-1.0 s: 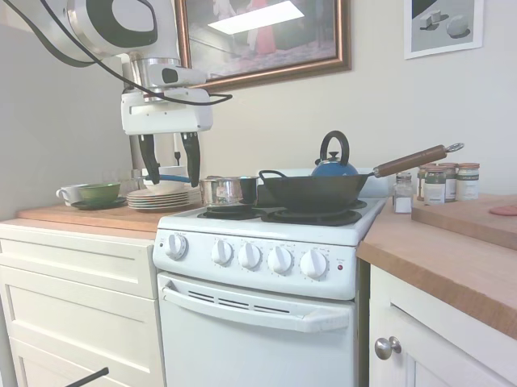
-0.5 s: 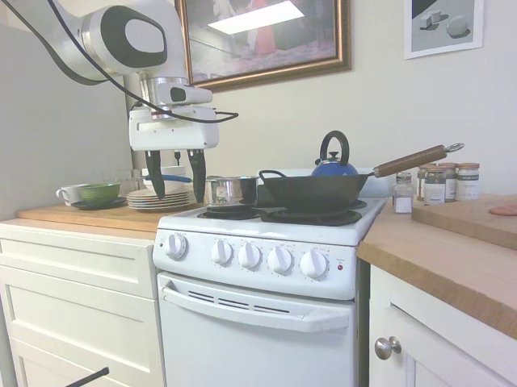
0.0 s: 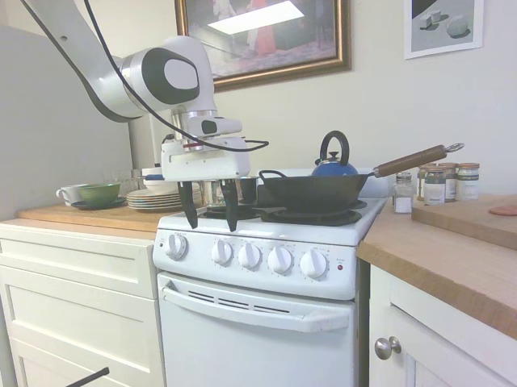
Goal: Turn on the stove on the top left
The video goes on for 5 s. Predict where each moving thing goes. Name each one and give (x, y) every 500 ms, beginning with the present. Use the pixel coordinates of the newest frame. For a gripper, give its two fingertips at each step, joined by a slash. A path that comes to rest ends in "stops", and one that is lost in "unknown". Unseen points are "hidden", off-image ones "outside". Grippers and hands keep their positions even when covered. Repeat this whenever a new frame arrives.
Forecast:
gripper: (227, 225)/(197, 223) (237, 236)/(216, 234) (235, 234)/(228, 234) (243, 236)/(243, 236) (252, 243)/(252, 243) (249, 246)/(249, 246) (247, 246)/(247, 246) (244, 245)/(244, 245) (238, 246)/(238, 246) (236, 248)/(236, 248) (238, 256)/(238, 256)

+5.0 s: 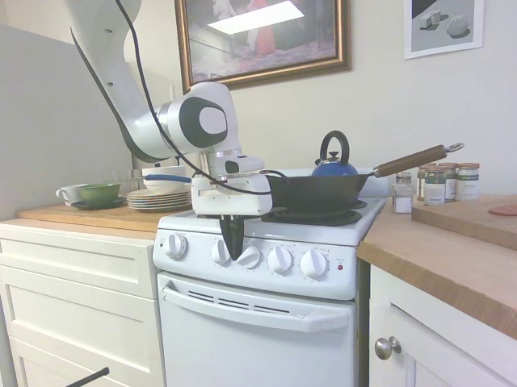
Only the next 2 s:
gripper: (238, 256)/(238, 256) (239, 263)/(239, 263) (230, 241)/(230, 241) (216, 225)/(216, 225) (212, 230)/(209, 229)

